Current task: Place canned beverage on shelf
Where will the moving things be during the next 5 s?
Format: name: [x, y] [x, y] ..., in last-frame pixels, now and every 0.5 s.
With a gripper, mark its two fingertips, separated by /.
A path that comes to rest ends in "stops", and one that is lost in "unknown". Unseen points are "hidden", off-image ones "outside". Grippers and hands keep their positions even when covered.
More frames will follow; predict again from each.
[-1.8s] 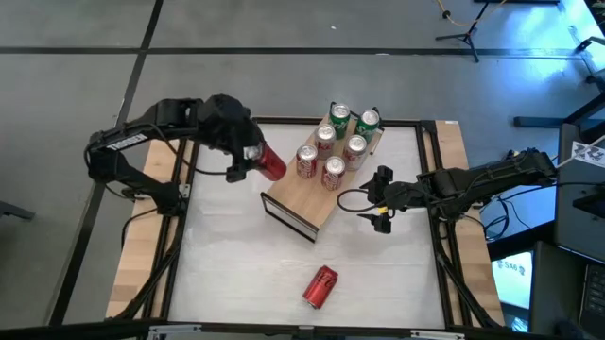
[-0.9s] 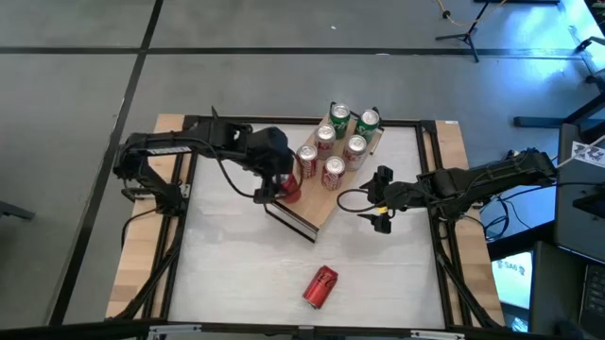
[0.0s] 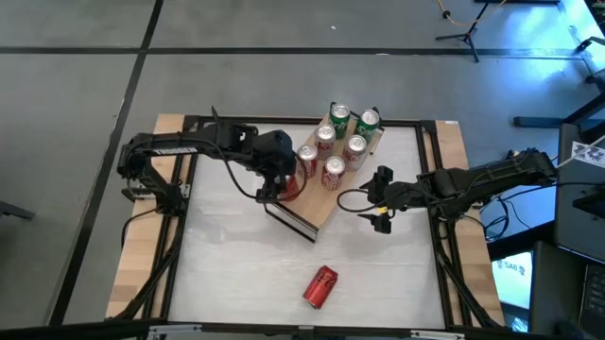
robot's left gripper: [289, 169]/[286, 188] [291, 167]/[288, 189] [291, 167]/[288, 189] [295, 161]/[293, 184] [288, 151]/[286, 176] [248, 139]/[246, 166] [242, 158]/[242, 182] [255, 167]/[256, 191] stops
robot's right gripper: [358, 214]/[360, 189] [358, 214]/[360, 189] [358, 214]/[360, 189] [358, 214]/[360, 189] [358, 215]/[360, 189] [358, 214]/[360, 189] [351, 228]/[347, 202] [345, 256]/[332, 229] [339, 260]/[330, 235] [346, 273]/[331, 248] [340, 277]/[325, 254]

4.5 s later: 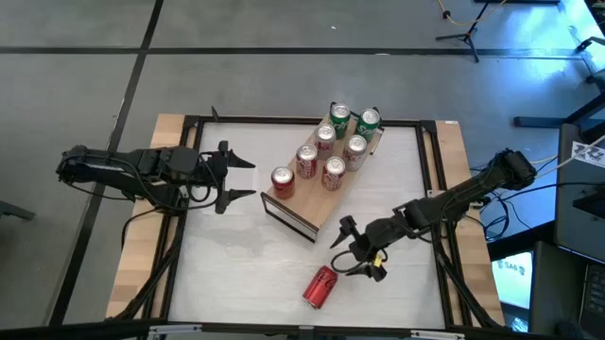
red soda can: [320, 286] [320, 286] [320, 286] [320, 286] [320, 286] [320, 286] [320, 286] [319, 287] [318, 288] [325, 281] [332, 275]
robot's right gripper: [346, 273]/[331, 248] [340, 277]/[325, 254] [335, 284]/[319, 262] [334, 288]/[318, 267] [333, 287]/[318, 267] [333, 287]/[318, 267] [333, 287]/[317, 267] [331, 285]/[319, 269] [331, 285]/[318, 269] [338, 281]/[325, 265] [346, 270]/[334, 253]

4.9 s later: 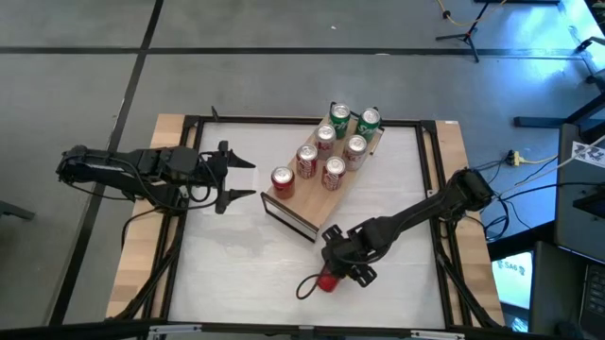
robot's right gripper: [345, 272]/[332, 255] [353, 262]/[341, 245] [361, 250]/[351, 232] [361, 243]/[350, 226] [370, 240]/[358, 223] [370, 241]/[358, 224] [369, 245]/[357, 229] [368, 246]/[356, 229] [371, 250]/[359, 233] stops

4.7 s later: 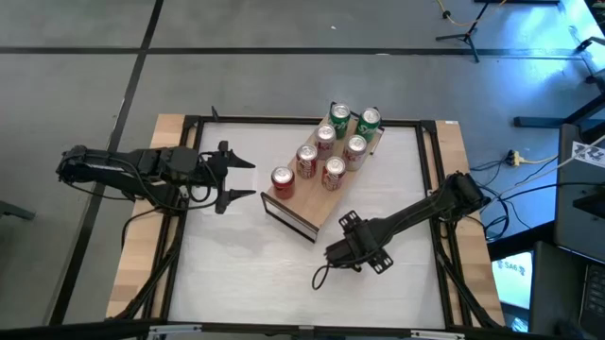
robot's left gripper: [256, 167]/[256, 190] [256, 167]/[256, 190] [256, 167]/[256, 190] [256, 167]/[256, 190] [256, 167]/[256, 190] [256, 167]/[256, 190] [256, 167]/[256, 190] [256, 166]/[256, 191] [238, 157]/[238, 182] [227, 158]/[230, 181] [230, 164]/[234, 186]
robot's right gripper: [371, 251]/[357, 232] [374, 251]/[358, 230] [379, 256]/[371, 229] [371, 258]/[374, 231] [359, 255]/[373, 233] [353, 249]/[371, 231] [354, 252]/[371, 234] [358, 253]/[369, 239] [360, 255]/[367, 238] [364, 256]/[364, 237] [367, 256]/[362, 237]

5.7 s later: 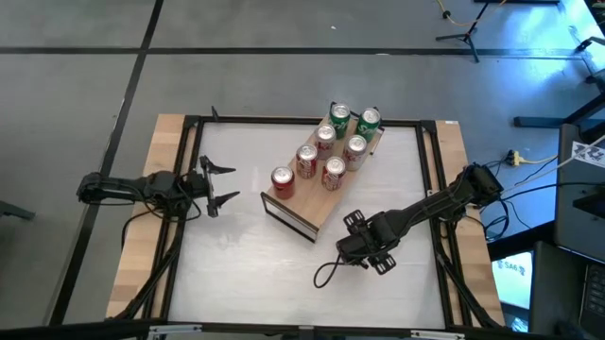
red soda can: hidden hidden hidden hidden hidden [354, 239] [347, 218] [345, 214] [343, 210] [332, 200] [323, 196]
robot's right gripper: [368, 253]/[357, 235] [367, 253]/[358, 235] [367, 253]/[358, 235] [366, 256]/[357, 237] [370, 258]/[360, 238] [367, 247]/[358, 226] [360, 226]/[352, 205] [357, 217]/[350, 197] [355, 216]/[348, 195] [345, 204]/[338, 183] [334, 202]/[328, 181]

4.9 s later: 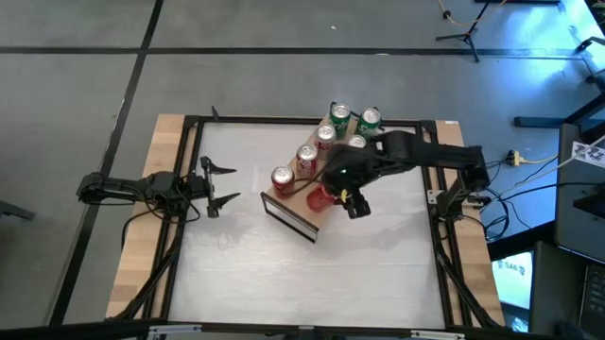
red soda can: [323, 195] [320, 198] [318, 197] [318, 196] [318, 195] [318, 195] [316, 196] [312, 196] [307, 196] stops
robot's right gripper: [335, 201]/[329, 179] [332, 204]/[326, 183] [330, 204]/[324, 183] [329, 202]/[324, 181] [330, 201]/[324, 180] [330, 203]/[324, 182] [331, 205]/[324, 182] [332, 208]/[324, 181] [334, 211]/[325, 184] [326, 202]/[319, 174] [312, 202]/[306, 172]

